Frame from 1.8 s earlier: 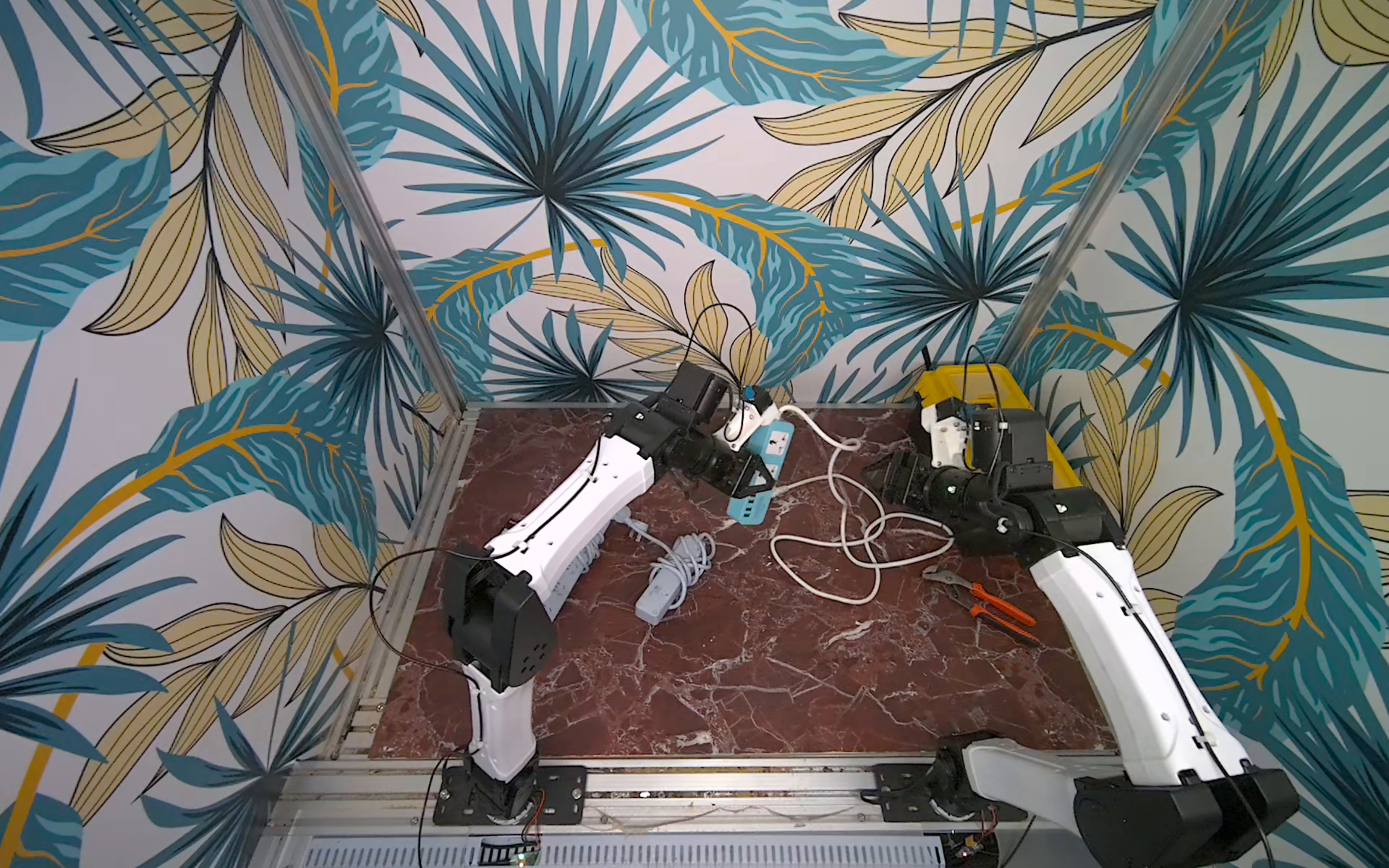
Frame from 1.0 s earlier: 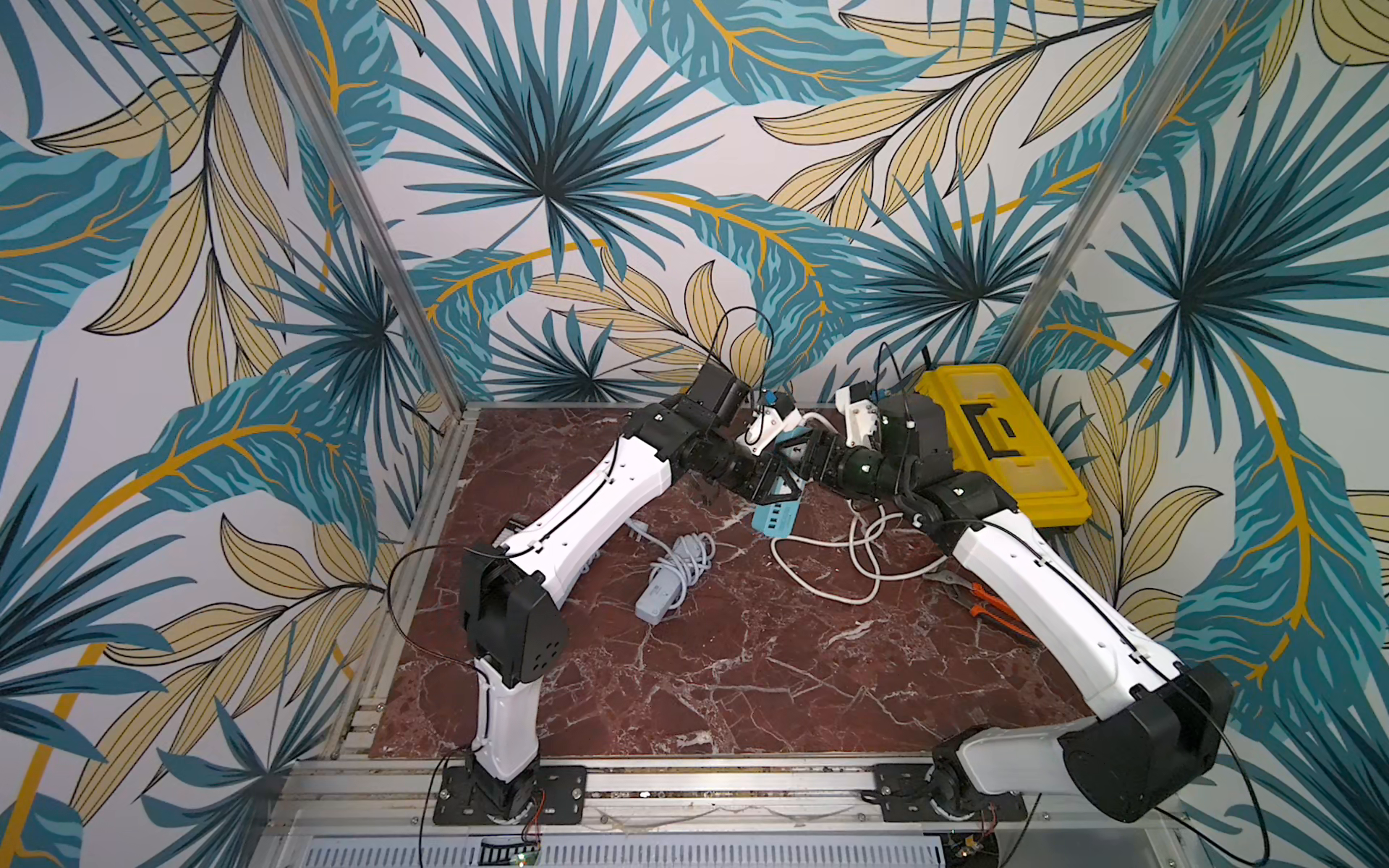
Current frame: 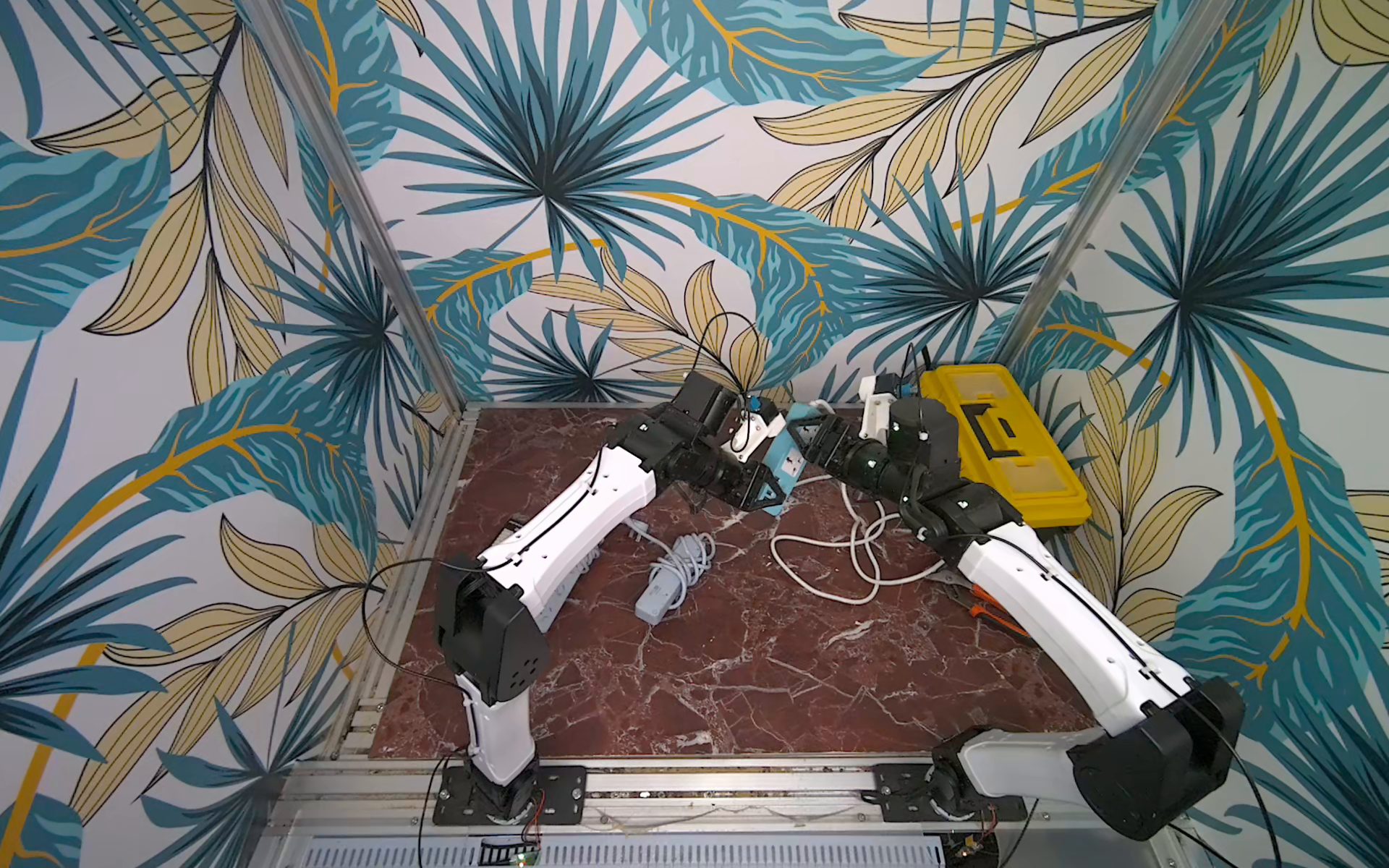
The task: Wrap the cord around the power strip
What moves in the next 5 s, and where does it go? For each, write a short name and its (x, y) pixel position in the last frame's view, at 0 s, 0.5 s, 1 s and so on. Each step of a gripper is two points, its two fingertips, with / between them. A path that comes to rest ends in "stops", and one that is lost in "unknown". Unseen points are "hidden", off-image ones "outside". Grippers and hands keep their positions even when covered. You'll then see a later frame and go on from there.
teal power strip: (788, 460) (779, 427) (773, 408) (753, 401) (748, 413) (747, 414) (752, 432) (762, 460) (776, 505) (778, 502) (776, 488)
white power cord: (853, 538) (838, 514) (833, 506) (827, 502) (827, 507) (827, 509) (824, 525) (818, 551) stops
robot's left gripper: (767, 491)/(780, 497) (763, 463)/(776, 469) (757, 448)/(771, 452) (738, 434)/(751, 440) (730, 444)/(742, 452) (737, 456)/(750, 461) (714, 434)/(728, 438) (733, 484)/(741, 498) (741, 513)/(745, 531) stops
robot's right gripper: (792, 424)/(819, 441) (827, 499)/(873, 495) (829, 455)/(839, 452) (778, 521)/(778, 521) (819, 508)/(855, 486) (813, 453)/(847, 442) (792, 477)/(794, 475) (769, 537)/(770, 534) (798, 491)/(799, 488) (821, 476)/(823, 474) (814, 477)/(825, 469)

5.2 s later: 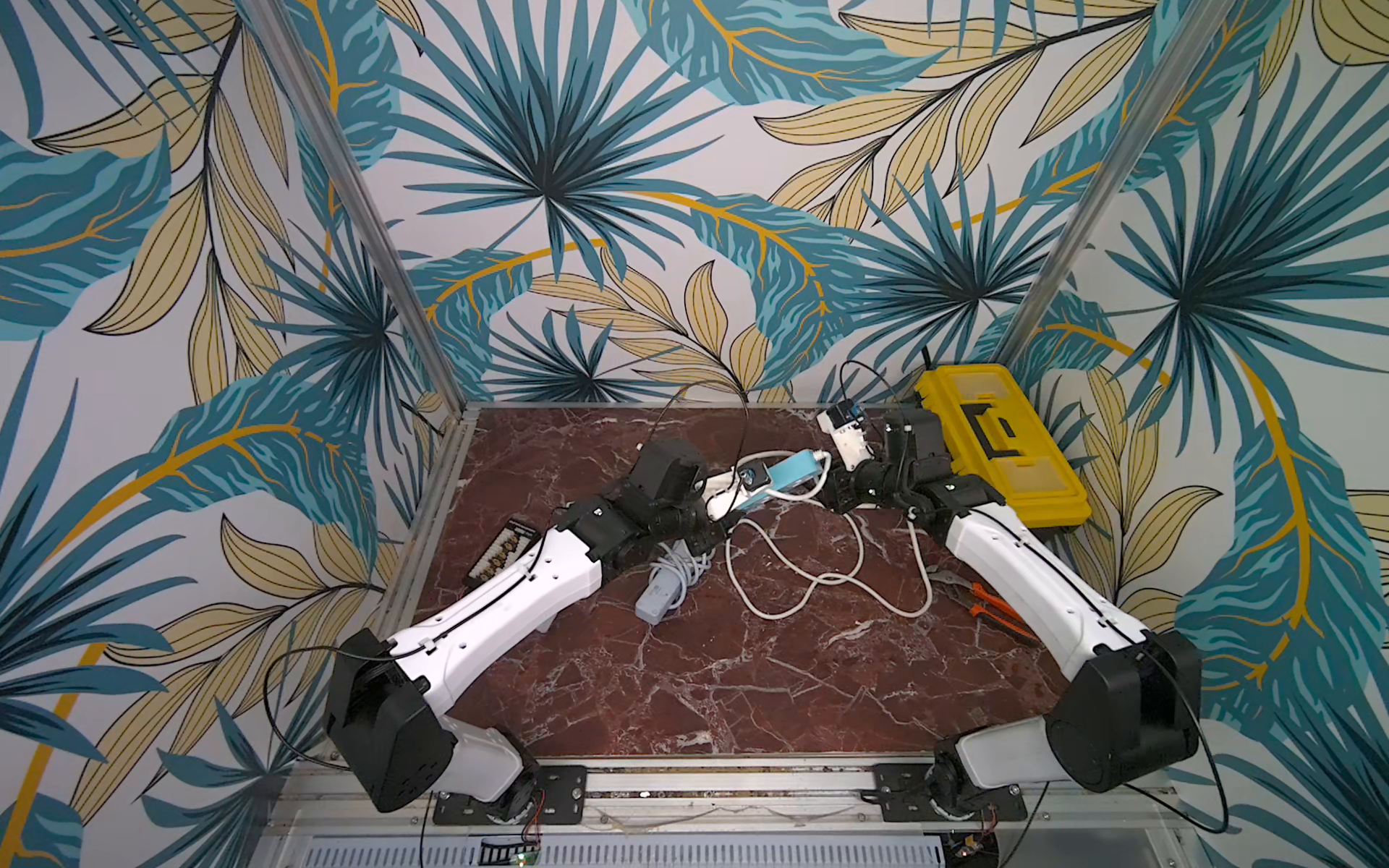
teal power strip: (775, 482) (756, 433) (723, 391) (705, 408) (751, 495) (771, 498) (791, 501) (805, 503) (810, 501) (810, 469) (784, 434)
white power cord: (825, 553) (818, 541) (810, 527) (796, 529) (803, 547) (805, 543) (806, 538) stops
robot's left gripper: (736, 496)/(744, 514) (765, 454)/(776, 472) (700, 420)/(714, 430) (678, 438)/(691, 447) (720, 511)/(727, 526) (743, 537)/(747, 554) (764, 527)/(767, 544) (773, 520)/(776, 538) (778, 518)/(782, 536) (782, 491)/(788, 507) (757, 467)/(767, 478)
robot's right gripper: (799, 479)/(817, 470) (800, 496)/(826, 485) (827, 498)/(829, 498) (825, 511)/(827, 509) (820, 450)/(822, 447) (814, 433)/(816, 431) (798, 451)/(799, 449) (782, 456)/(783, 455) (768, 478)/(769, 476) (769, 500)/(783, 486) (803, 504)/(834, 492)

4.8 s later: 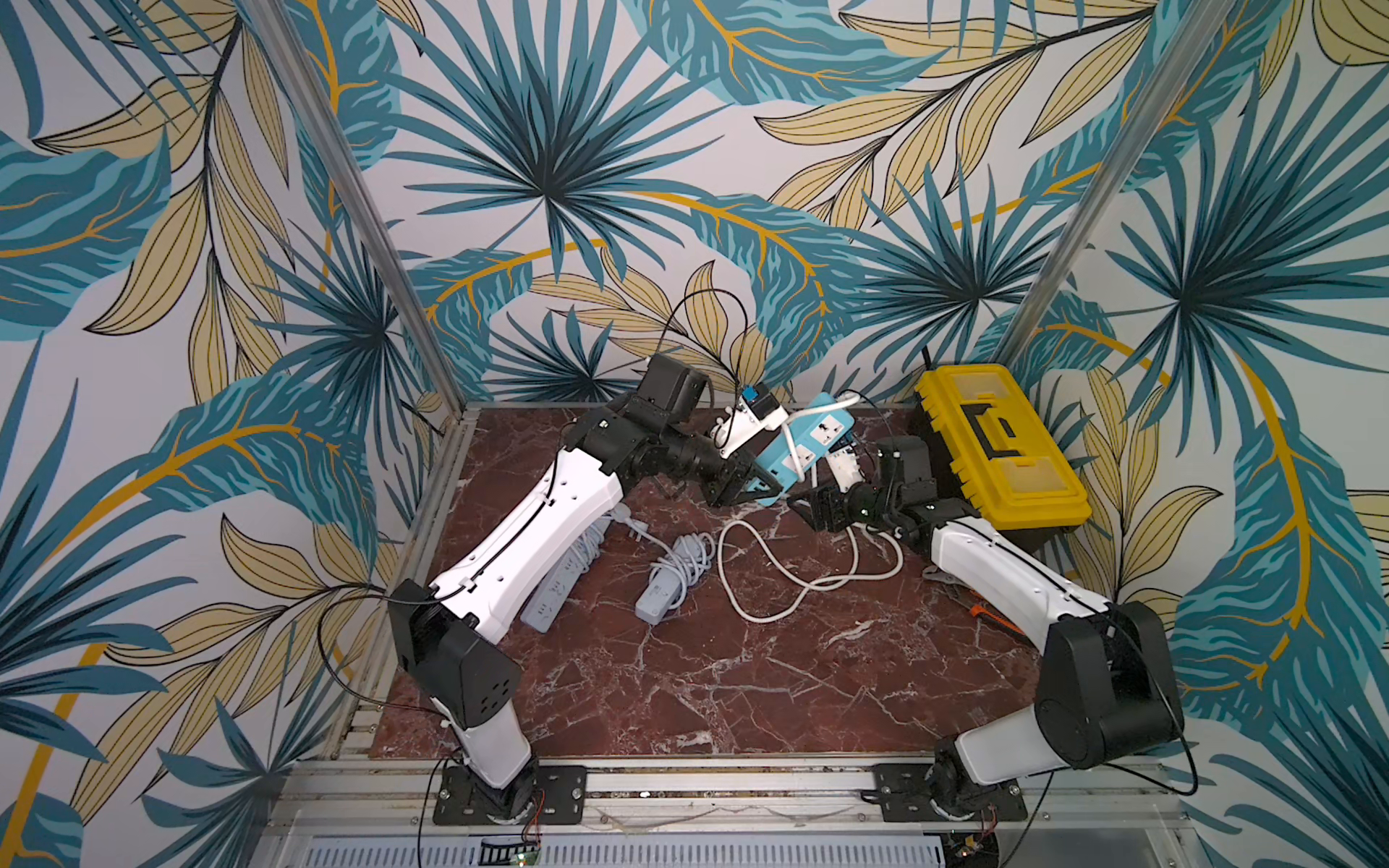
teal power strip: (796, 447) (766, 414) (705, 388) (732, 435) (759, 482) (782, 506) (792, 485) (790, 444) (774, 391) (720, 385) (751, 485)
white power cord: (807, 534) (796, 527) (777, 514) (794, 522) (810, 529) (814, 539) (805, 542) (803, 530) (813, 503) (814, 488) (835, 495)
robot's left gripper: (769, 476)/(777, 488) (745, 444)/(756, 453) (686, 417)/(700, 424) (726, 502)/(733, 516) (739, 528)/(743, 544) (753, 522)/(758, 537) (772, 504)/(775, 518) (762, 469)/(769, 479) (762, 422)/(773, 430) (683, 402)/(697, 407) (721, 493)/(729, 506)
robot's right gripper: (788, 501)/(815, 488) (826, 509)/(845, 502) (820, 514)/(821, 513) (819, 468)/(820, 466) (820, 445)/(821, 443) (816, 425)/(817, 424) (809, 470)/(835, 456) (814, 467)/(846, 459) (793, 497)/(801, 497) (819, 493)/(821, 492) (822, 444)/(823, 442)

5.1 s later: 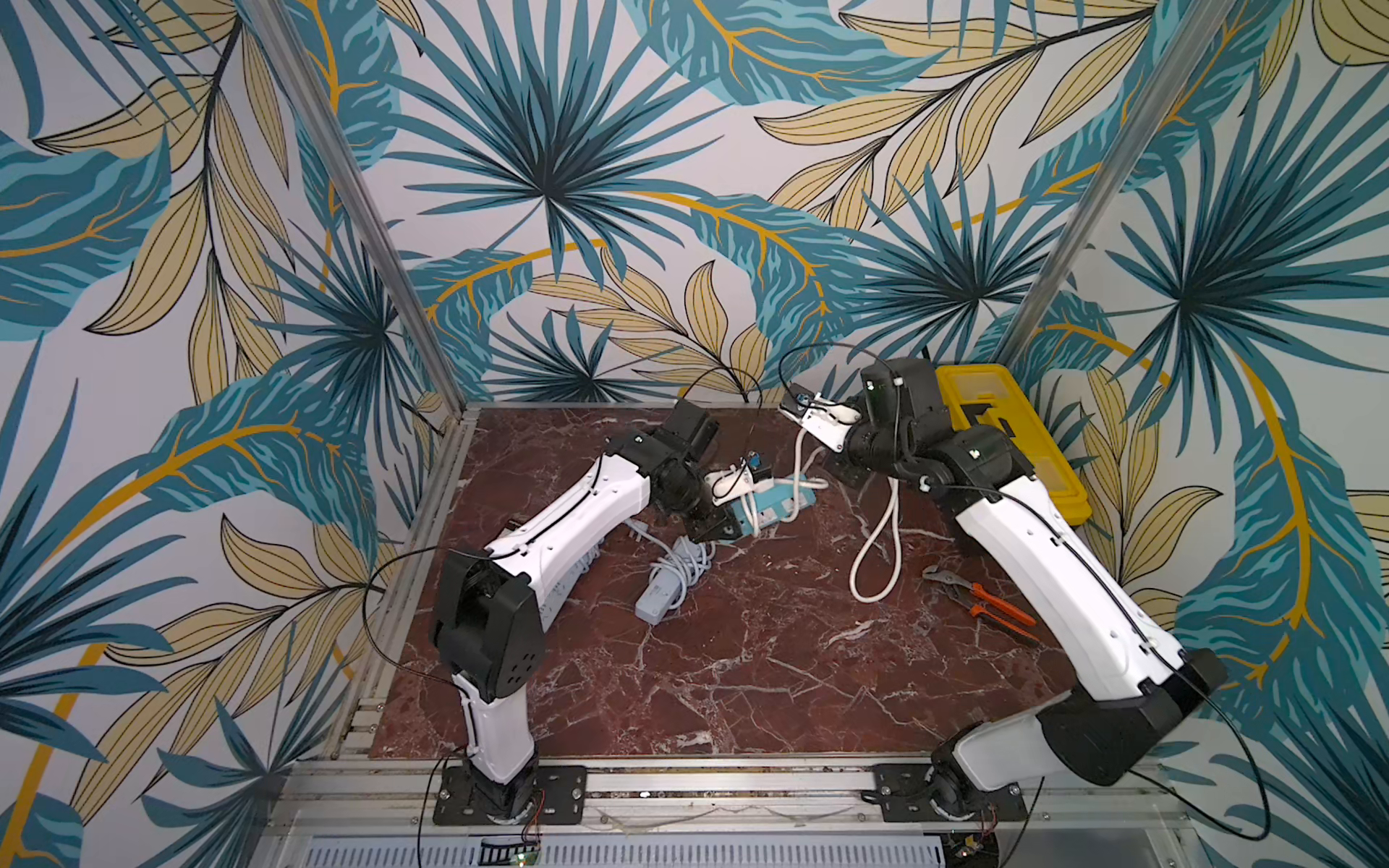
teal power strip: (762, 510) (810, 490) (820, 397) (814, 393) (827, 400) (827, 404) (804, 402) (631, 354) (623, 337) (753, 337) (793, 346)
white power cord: (840, 497) (823, 464) (738, 490) (810, 460) (798, 458) (796, 457) (788, 455) (737, 403) (718, 426) (749, 476) (766, 480)
robot's left gripper: (733, 523)/(738, 537) (780, 509)/(782, 525) (793, 424)/(801, 437) (795, 424)/(805, 434) (805, 429)/(814, 440) (803, 437)/(813, 447) (803, 437)/(812, 447) (632, 380)/(646, 381) (564, 351)/(582, 350) (766, 389)/(779, 394) (778, 383)/(791, 390)
robot's right gripper: (819, 434)/(820, 432) (796, 418)/(816, 400) (808, 445)/(842, 440) (814, 482)/(841, 491) (814, 486)/(836, 495) (808, 464)/(833, 476) (783, 466)/(796, 470) (883, 384)/(884, 385) (915, 453)/(920, 459) (842, 464)/(876, 478) (713, 435)/(743, 439)

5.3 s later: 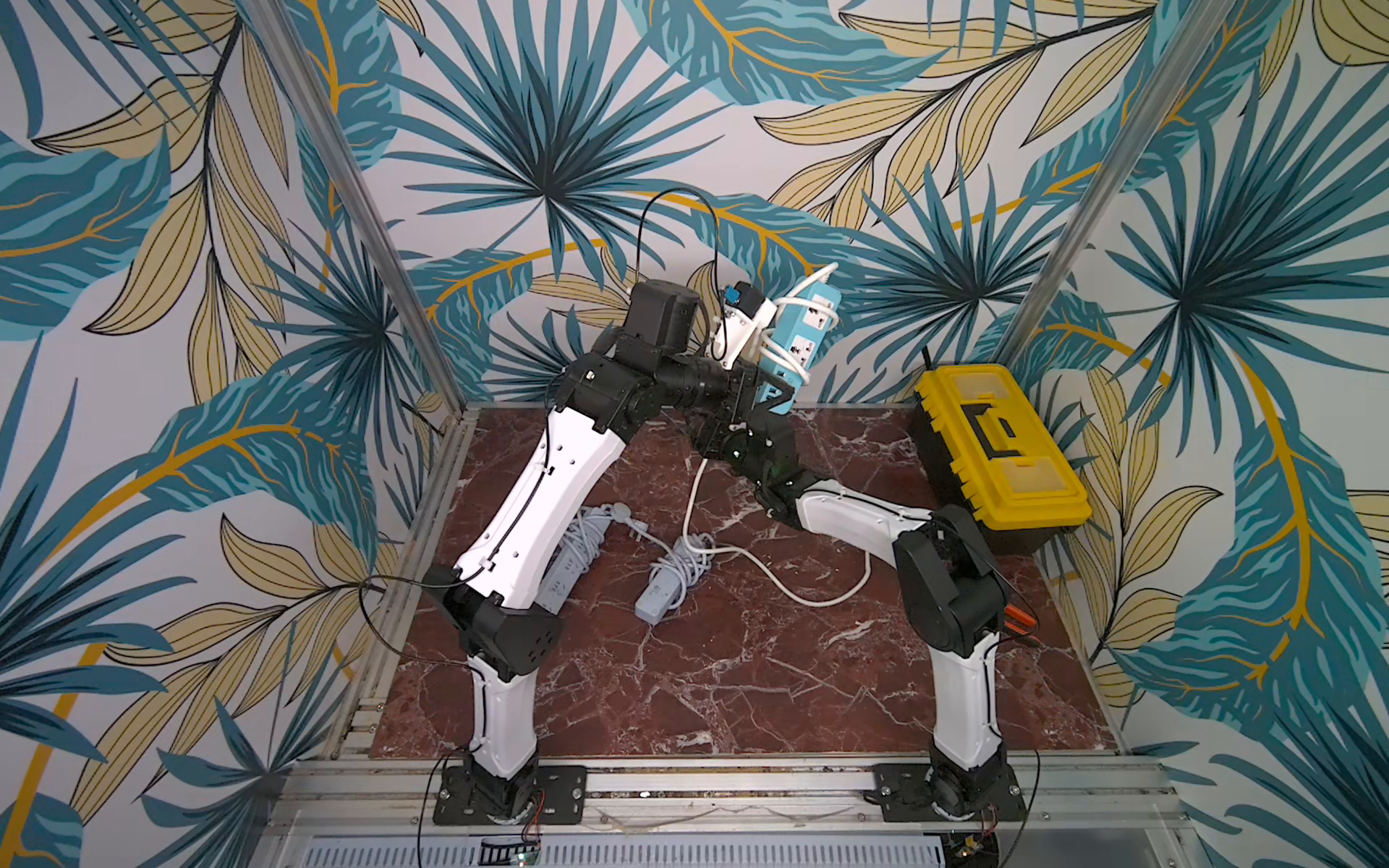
teal power strip: (794, 347) (729, 367) (740, 443) (788, 501) (800, 466) (776, 418) (713, 406) (762, 477) (793, 494) (792, 446) (737, 412)
white power cord: (766, 480) (791, 464) (820, 486) (833, 509) (818, 490) (804, 470) (781, 476) (806, 489) (810, 477) (797, 437) (767, 433)
robot's left gripper: (775, 385)/(788, 392) (692, 384)/(705, 389) (712, 482)/(721, 494) (760, 519)/(764, 536) (773, 488)/(778, 506) (748, 436)/(759, 447) (682, 433)/(694, 443) (739, 529)/(743, 545) (759, 518)/(763, 535) (769, 469)/(776, 484) (680, 412)/(694, 418)
robot's right gripper: (688, 413)/(707, 416) (790, 436)/(792, 435) (805, 440)/(806, 438) (780, 419)/(788, 403) (778, 453)/(802, 439) (787, 440)/(789, 439) (779, 483)/(781, 481) (802, 438)/(803, 436) (772, 445)/(791, 428) (760, 458)/(780, 452) (760, 486)/(762, 485)

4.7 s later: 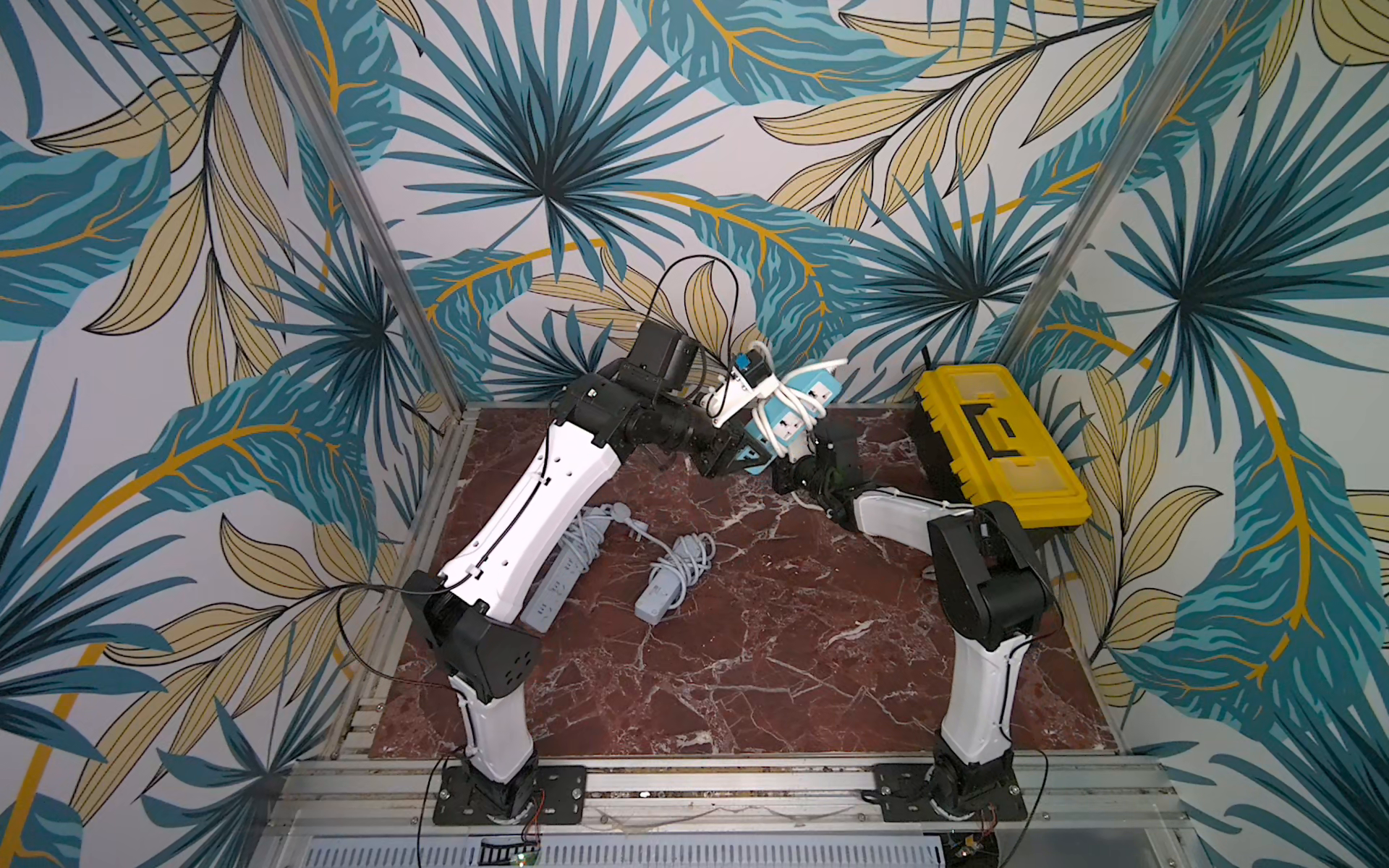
teal power strip: (786, 419) (704, 408) (740, 482) (769, 484) (788, 462) (807, 441) (736, 433) (771, 504) (775, 529) (772, 543) (760, 545)
white power cord: (792, 419) (751, 442) (784, 471) (800, 464) (807, 448) (814, 432) (748, 442) (781, 496) (787, 512) (784, 530) (777, 532)
robot's left gripper: (755, 444)/(764, 456) (660, 425)/(673, 432) (711, 509)/(718, 522) (742, 526)/(748, 541) (778, 507)/(783, 522) (775, 465)/(784, 478) (702, 472)/(714, 483) (740, 522)/(749, 536) (744, 548)/(751, 559) (745, 563)/(754, 570) (746, 574)/(759, 576)
robot's right gripper: (767, 455)/(768, 455) (766, 486)/(767, 485) (793, 431)/(794, 429) (791, 410)/(793, 408) (766, 437)/(780, 428) (772, 440)/(774, 439) (781, 509)/(783, 507) (819, 449)/(821, 446) (807, 480)/(816, 468) (802, 513)/(815, 509) (801, 553)/(820, 561)

